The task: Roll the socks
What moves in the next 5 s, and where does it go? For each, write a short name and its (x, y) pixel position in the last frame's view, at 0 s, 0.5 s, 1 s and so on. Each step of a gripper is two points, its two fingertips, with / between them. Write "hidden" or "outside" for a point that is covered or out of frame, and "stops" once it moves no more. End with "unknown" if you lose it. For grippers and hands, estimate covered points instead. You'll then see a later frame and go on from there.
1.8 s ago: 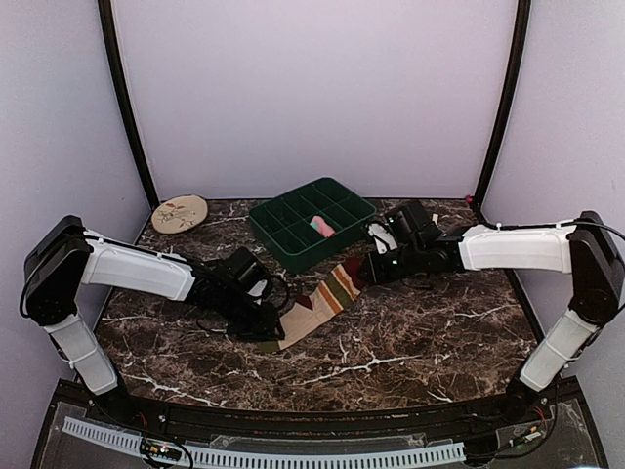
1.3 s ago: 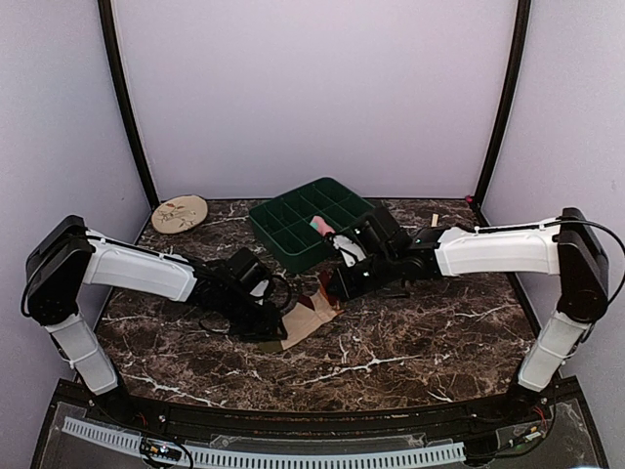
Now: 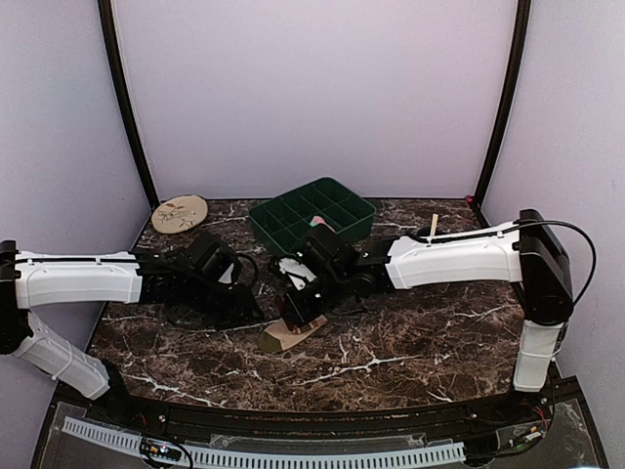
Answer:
robot's left gripper: (247, 323)/(263, 318) (238, 345)/(250, 342) (244, 354)/(253, 351) (251, 350)/(260, 347) (256, 350)/(264, 346) (256, 350)/(264, 347) (241, 357)/(249, 354) stops
robot's right gripper: (283, 316)/(284, 316) (277, 323)/(278, 323) (276, 324)/(276, 324) (274, 329)/(274, 329) (269, 335)/(270, 334) (258, 342)/(269, 336) (266, 336)/(279, 329) (287, 323)/(303, 313) (303, 326)/(319, 314) (310, 323)/(317, 317) (317, 319)/(321, 317)

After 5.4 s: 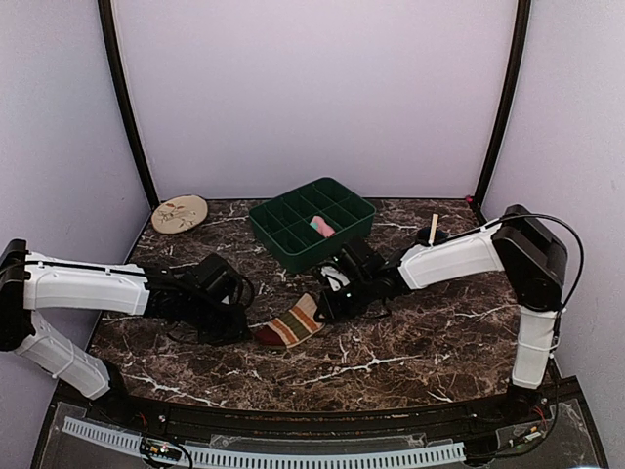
striped sock: (292, 324) (296, 326) (299, 327) (302, 328) (303, 329) (305, 329) (309, 328) (312, 326) (316, 325) stops
robot's left gripper: (242, 338)/(251, 336) (261, 320)/(271, 319) (275, 327)/(284, 326) (278, 338)/(288, 337) (279, 338)/(288, 337) (283, 336)/(293, 336) (283, 338)/(293, 338) (286, 339)/(296, 338) (292, 340)/(302, 339) (298, 343)/(307, 341) (299, 344)/(308, 341)
robot's right gripper: (316, 318)/(321, 318) (321, 329)/(325, 330) (325, 328)/(332, 331) (312, 291)/(330, 291) (317, 315)/(337, 309) (318, 315)/(335, 308) (324, 315)/(335, 310) (333, 312)/(347, 310) (341, 321)/(354, 324) (339, 325)/(351, 330) (347, 325)/(353, 328)

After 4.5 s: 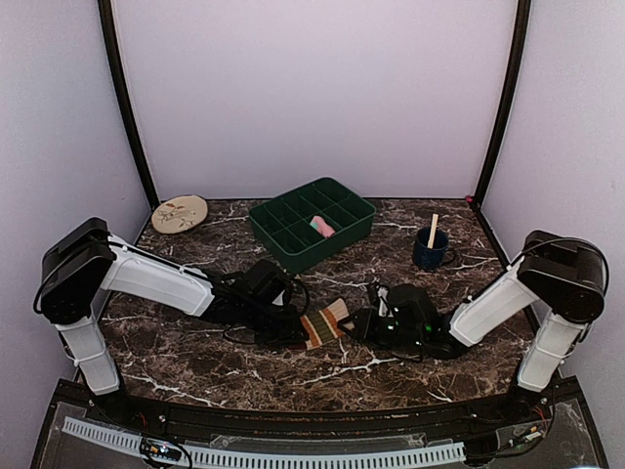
striped sock: (319, 326) (320, 326) (320, 326) (320, 328) (318, 331) (316, 332) (314, 332) (312, 333) stops
robot's left gripper: (298, 343)/(307, 341) (299, 344)/(308, 341) (299, 345)/(308, 341) (286, 343)/(301, 338) (298, 307)/(312, 299) (310, 302)/(323, 297) (313, 303)/(326, 296) (314, 305)/(327, 298) (315, 310)/(329, 303) (318, 311)/(324, 307) (316, 320)/(319, 319)
robot's right gripper: (339, 325)/(351, 330) (347, 325)/(353, 328) (352, 326)/(353, 327) (348, 329)/(349, 329) (350, 325)/(351, 325) (344, 323)/(344, 322) (341, 321)/(342, 320) (339, 323)/(339, 322) (338, 325)/(338, 324) (336, 326)/(337, 325) (336, 331)/(338, 328)

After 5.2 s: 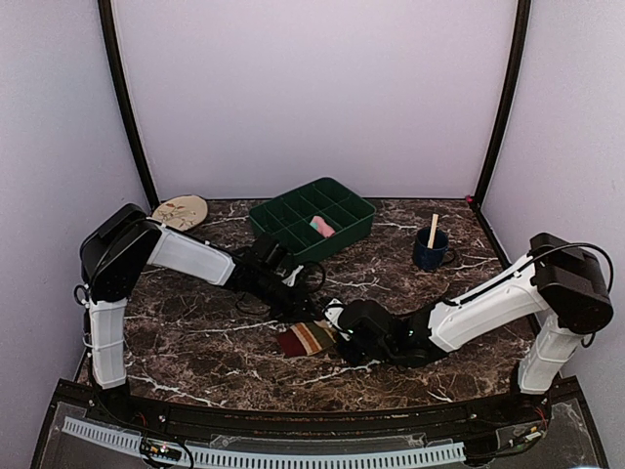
robot's left gripper: (317, 319)/(319, 318) (318, 319)/(320, 318) (319, 320)/(321, 320) (320, 320)/(321, 320) (320, 321)/(322, 321) (318, 322)/(319, 322) (315, 323)/(317, 322) (315, 321)/(317, 321) (316, 321)/(317, 321) (301, 327)/(308, 325) (285, 328)/(297, 324)
robot's right gripper: (334, 335)/(341, 328) (334, 332)/(354, 321) (344, 311)/(361, 316) (337, 325)/(352, 335) (332, 324)/(345, 336) (332, 323)/(341, 337) (328, 328)/(335, 338) (326, 331)/(332, 339) (322, 336)/(326, 339) (327, 334)/(329, 335) (330, 332)/(332, 332)

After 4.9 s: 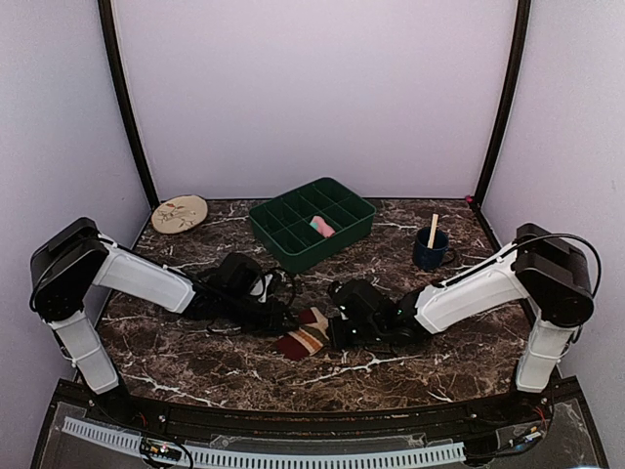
robot's left gripper: (286, 329)/(298, 326) (290, 316)/(304, 307) (297, 325)/(313, 313) (304, 324)/(320, 310) (310, 326)/(324, 312) (320, 321)/(322, 320) (322, 322)/(323, 321) (321, 323)/(322, 322) (316, 323)/(316, 322) (313, 318)/(314, 317) (312, 317)/(312, 316)
robot's right gripper: (329, 332)/(331, 331) (334, 333)/(336, 332) (333, 334)/(335, 333) (332, 338)/(333, 337) (329, 340)/(330, 339) (327, 340)/(329, 339) (325, 344)/(333, 338) (330, 347)/(341, 340) (332, 338)/(349, 334) (327, 325)/(342, 328) (327, 333)/(341, 339)

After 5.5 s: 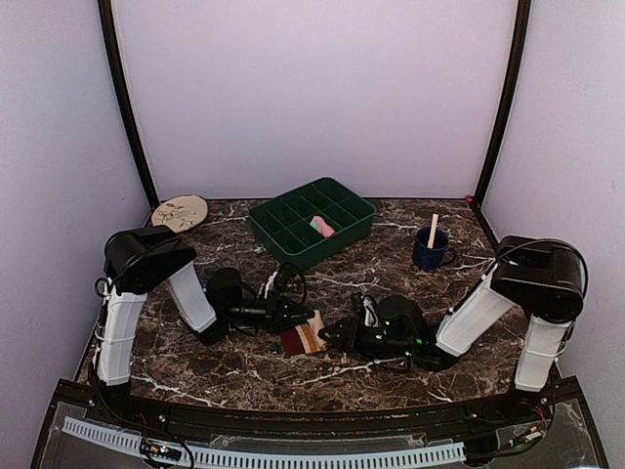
striped sock: (304, 335) (303, 333) (302, 332) (303, 330) (304, 328) (305, 326) (306, 324) (308, 320) (306, 321) (298, 329) (292, 331)
robot's left gripper: (311, 318)/(311, 317) (309, 318)/(309, 317) (308, 318)/(308, 317) (297, 321)/(300, 315) (287, 321)/(294, 315) (294, 319)/(309, 302) (289, 328)/(311, 305) (294, 323)/(316, 294) (285, 319)/(307, 288) (279, 317)/(300, 285) (272, 338)/(290, 301)
robot's right gripper: (320, 333)/(331, 341) (314, 337)/(323, 343) (312, 339)/(317, 342) (318, 335)/(322, 336) (321, 326)/(324, 325) (322, 328)/(325, 327) (322, 326)/(325, 325) (322, 328)/(324, 326) (322, 326)/(324, 325) (314, 332)/(317, 330) (307, 332)/(309, 330)

